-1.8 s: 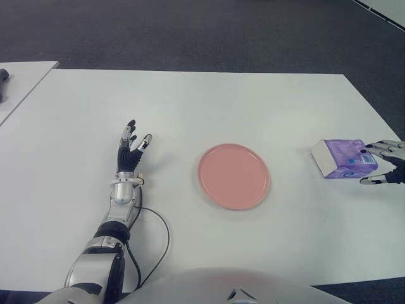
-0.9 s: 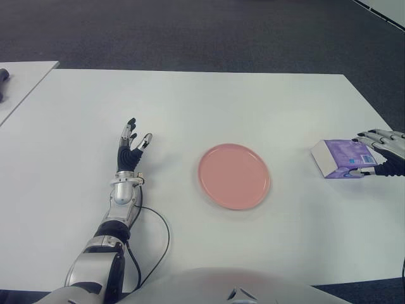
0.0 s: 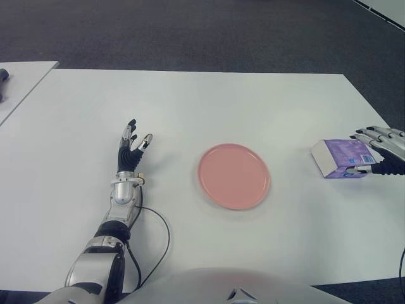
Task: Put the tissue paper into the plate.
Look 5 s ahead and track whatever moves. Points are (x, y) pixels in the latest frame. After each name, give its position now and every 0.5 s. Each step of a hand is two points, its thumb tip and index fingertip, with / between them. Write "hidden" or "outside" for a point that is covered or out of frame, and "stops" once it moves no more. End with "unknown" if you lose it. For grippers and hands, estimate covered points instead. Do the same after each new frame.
purple tissue pack: (344, 159) (344, 159) (344, 159) (344, 157) (343, 154) (340, 153) (337, 151) (333, 151) (315, 160) (313, 160) (311, 159)
right robot hand: (347, 170)/(351, 137) (344, 173)/(347, 140) (338, 177)/(341, 146) (329, 179)/(334, 149) (323, 174)/(330, 145) (319, 172)/(327, 143) (315, 168)/(324, 141) (315, 163)/(323, 138) (299, 164)/(313, 143) (298, 163)/(311, 143) (295, 161)/(310, 140)

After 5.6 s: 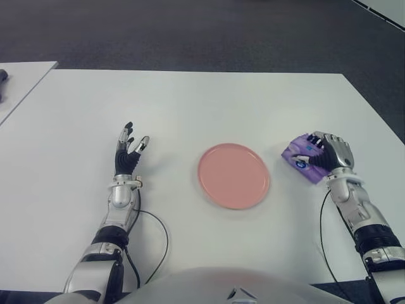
purple tissue pack: (308, 158) (299, 157) (295, 157) stops
right robot hand: (292, 158)/(308, 138) (288, 138)/(307, 115) (272, 124)/(290, 97) (267, 123)/(283, 93) (275, 129)/(288, 96) (283, 135)/(293, 99) (287, 136)/(296, 102) (288, 138)/(299, 105) (286, 147)/(296, 116) (281, 162)/(291, 132) (278, 166)/(288, 136)

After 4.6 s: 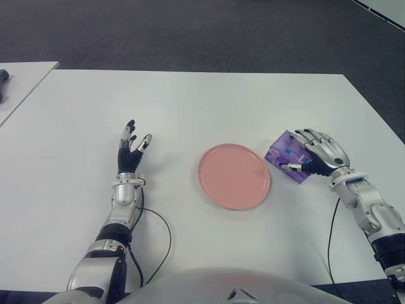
purple tissue pack: (295, 157) (293, 155) (290, 153) (288, 151) (284, 147) (281, 145) (281, 143) (281, 143) (282, 144) (283, 145) (277, 141)
right robot hand: (280, 165)/(290, 135) (278, 166)/(287, 136) (275, 167)/(283, 137) (272, 166)/(280, 137) (268, 163)/(279, 133) (265, 159)/(280, 132) (265, 155)/(280, 130) (265, 154)/(280, 130) (266, 155)/(281, 131) (268, 156)/(280, 131) (262, 153)/(276, 128)

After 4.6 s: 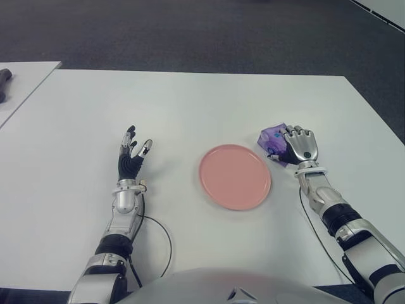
purple tissue pack: (282, 145) (275, 140) (268, 135) (266, 132) (263, 130) (250, 130) (232, 149) (224, 168) (227, 172) (227, 169) (228, 166)
right robot hand: (268, 156)/(280, 132) (261, 152)/(275, 127) (254, 148)/(270, 123) (251, 145)/(267, 120) (248, 144)/(265, 117) (237, 147)/(253, 117) (223, 170)/(228, 137) (220, 189)/(217, 156) (221, 192)/(218, 160) (221, 188)/(218, 157) (221, 184)/(219, 153)

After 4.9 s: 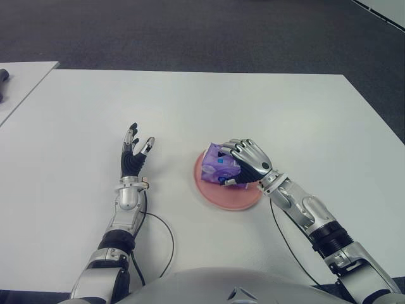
right robot hand: (221, 184)/(219, 154) (223, 185)/(218, 149) (225, 185)/(218, 145) (232, 174)/(226, 130) (240, 160)/(237, 112) (262, 132)/(270, 82) (298, 97)/(327, 62) (286, 108)/(324, 86) (274, 128)/(308, 114) (271, 133)/(303, 122) (270, 134)/(301, 123)

